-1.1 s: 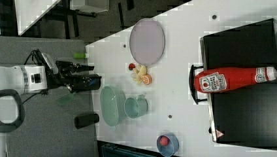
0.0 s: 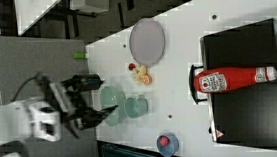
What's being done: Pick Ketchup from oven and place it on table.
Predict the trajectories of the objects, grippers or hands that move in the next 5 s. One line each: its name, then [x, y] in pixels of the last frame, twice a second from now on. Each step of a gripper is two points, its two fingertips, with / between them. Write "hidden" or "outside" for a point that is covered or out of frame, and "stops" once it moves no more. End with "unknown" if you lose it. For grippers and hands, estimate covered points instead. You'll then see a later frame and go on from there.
red plush ketchup bottle: [231, 78] [231, 78] [232, 78] [236, 78] [238, 80] [212, 76] [162, 67] [113, 69] [105, 74] [138, 80] [170, 86]
black robot gripper: [105, 82]/[118, 105] [179, 71]/[187, 102] [211, 69]/[217, 100] [219, 69]/[223, 93] [220, 72]/[224, 91] [195, 68]/[199, 87] [144, 58]/[151, 81] [102, 67]/[110, 83] [98, 77]/[106, 88] [132, 82]/[138, 92] [163, 87]/[168, 97]

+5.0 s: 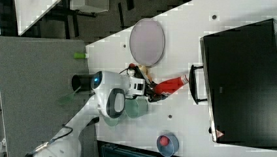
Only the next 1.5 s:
red plush ketchup bottle: [170, 86] [171, 89] [171, 91] [171, 93]
black robot gripper: [163, 87]/[168, 96] [161, 88]/[169, 99] [134, 76]/[143, 90] [110, 66]/[121, 82]

